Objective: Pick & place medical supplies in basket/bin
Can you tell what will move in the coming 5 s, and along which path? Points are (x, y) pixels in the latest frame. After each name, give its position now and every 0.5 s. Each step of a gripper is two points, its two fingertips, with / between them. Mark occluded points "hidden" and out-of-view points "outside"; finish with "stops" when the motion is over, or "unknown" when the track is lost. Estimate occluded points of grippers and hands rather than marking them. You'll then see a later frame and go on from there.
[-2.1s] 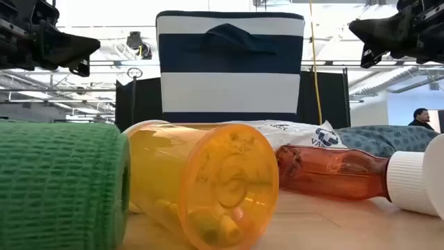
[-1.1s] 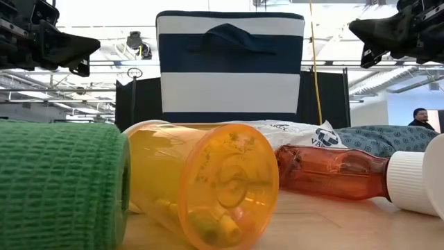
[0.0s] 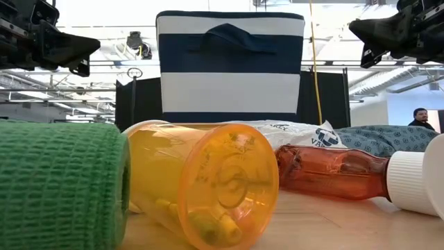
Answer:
robot's left gripper: (98, 45)/(96, 44) (98, 44)/(96, 44) (98, 44)/(96, 44) (98, 44)/(96, 43) (105, 43)/(104, 41) outside (111, 13)/(111, 12) (63, 66)/(57, 56) (87, 106)/(63, 42) (94, 170)/(67, 156) (84, 192)/(52, 190)

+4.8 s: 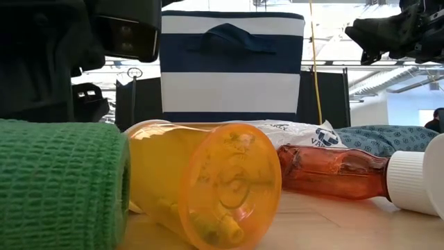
beige bandage roll: (116, 181) hidden hidden hidden (109, 8) hidden hidden hidden hidden hidden hidden
robot's left gripper: (83, 203)/(48, 207) (101, 111)/(88, 99) outside outside outside outside (230, 20)/(231, 18) (224, 82)/(223, 81) (217, 120)/(215, 120) (206, 144)/(202, 145) (221, 132)/(217, 133)
robot's right gripper: (355, 39)/(348, 44) (355, 39)/(348, 44) (355, 39)/(348, 44) (355, 41)/(348, 45) (354, 43)/(347, 48) (354, 45)/(347, 49) (354, 49)/(347, 53) (354, 56)/(347, 59) stops

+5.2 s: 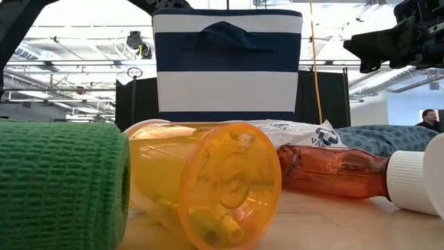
robot's left gripper: (228, 124)/(223, 125) (235, 42)/(233, 42) outside outside (127, 18)/(127, 18) (121, 37)/(121, 36) (121, 38)/(119, 37) (123, 36)/(123, 35) stops
robot's right gripper: (353, 56)/(347, 59) (353, 56)/(347, 59) (353, 56)/(347, 59) (354, 45)/(347, 50) (354, 46)/(347, 51) (354, 46)/(351, 49) outside outside outside outside/(428, 9) outside

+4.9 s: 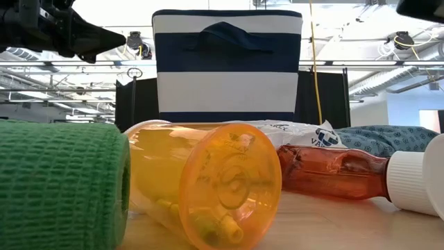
white tape roll: (438, 176) hidden (442, 175) hidden hidden hidden (379, 2) (388, 6) hidden hidden hidden
robot's right gripper: outside outside outside outside outside outside outside outside/(368, 8) outside outside (235, 87)/(233, 85)

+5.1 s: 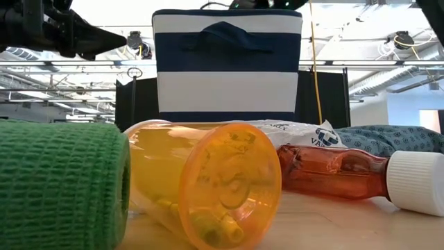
robot's left gripper: (125, 40)/(124, 39) (125, 40)/(124, 38) (125, 40)/(124, 39) (125, 39)/(124, 39) (125, 40)/(124, 39) (125, 44)/(123, 43) (125, 44)/(123, 44) (125, 44)/(124, 44) (125, 44)/(124, 43) (125, 36)/(124, 35) (124, 30)/(122, 28)
robot's right gripper: (234, 98)/(232, 96) (248, 142)/(242, 139) (238, 131)/(233, 127) (213, 119)/(209, 115) (222, 178)/(217, 174) (214, 149)/(209, 144) (238, 98)/(235, 92) outside outside (339, 11)/(339, 11) (357, 11)/(357, 11)

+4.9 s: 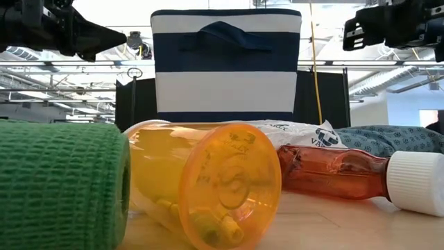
green bandage roll: (61, 187) (61, 187) (61, 187) (61, 187) (61, 187) (61, 187) (62, 188) (65, 183) (55, 31) hidden (101, 11)
orange pill bottle: (203, 181) (203, 181) (203, 181) (203, 181) (203, 181) (203, 181) (206, 181) (216, 181) (205, 181) (218, 181) (209, 181)
robot's left gripper: (125, 36)/(124, 35) outside outside outside (45, 82)/outside (11, 101)/outside outside outside (90, 38)/(71, 28) outside outside
robot's right gripper: (357, 12)/(357, 12) (350, 10)/(350, 10) (351, 10)/(351, 10) (351, 9)/(351, 9) (351, 11)/(351, 11) (348, 19)/(348, 19) (345, 33)/(344, 33) (342, 37)/(342, 37) (342, 36)/(342, 36) (342, 34)/(342, 34) (341, 27)/(341, 27)

